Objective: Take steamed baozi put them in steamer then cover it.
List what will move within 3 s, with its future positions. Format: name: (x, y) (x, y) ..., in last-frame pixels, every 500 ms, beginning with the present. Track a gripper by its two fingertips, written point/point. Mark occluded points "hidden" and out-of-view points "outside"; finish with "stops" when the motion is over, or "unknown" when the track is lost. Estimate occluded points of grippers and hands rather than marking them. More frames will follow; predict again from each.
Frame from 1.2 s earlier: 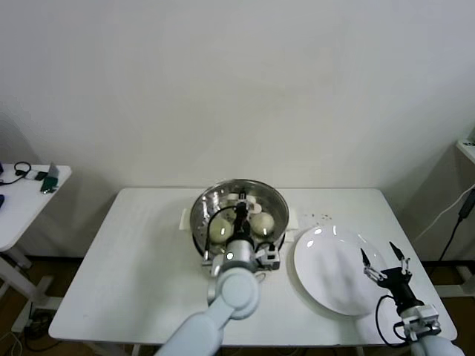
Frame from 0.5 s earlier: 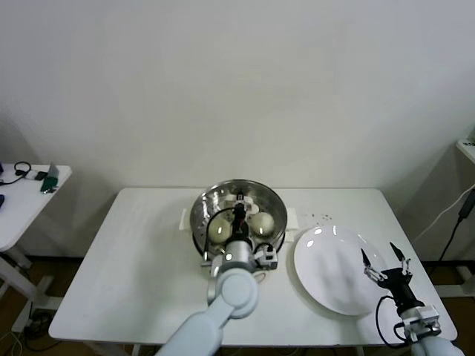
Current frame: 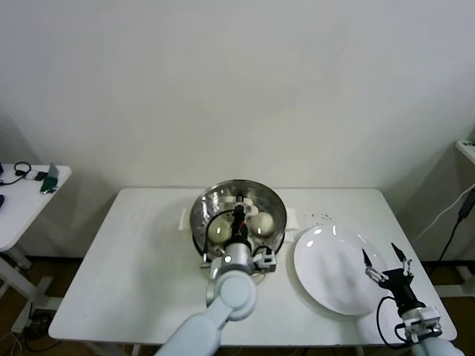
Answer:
robot's left gripper: (238, 193)/(238, 196) (236, 191)/(236, 198) (224, 185)/(229, 205) (202, 192)/(214, 216) (132, 206)/(160, 221) (100, 232)/(134, 237) (94, 247)/(127, 248)
robot's right gripper: (394, 245)/(364, 251) (396, 246)/(366, 251) (397, 245)/(367, 249) (395, 244)/(365, 248) (389, 242)/(360, 248) (380, 247)/(352, 254) (375, 248)/(347, 255)

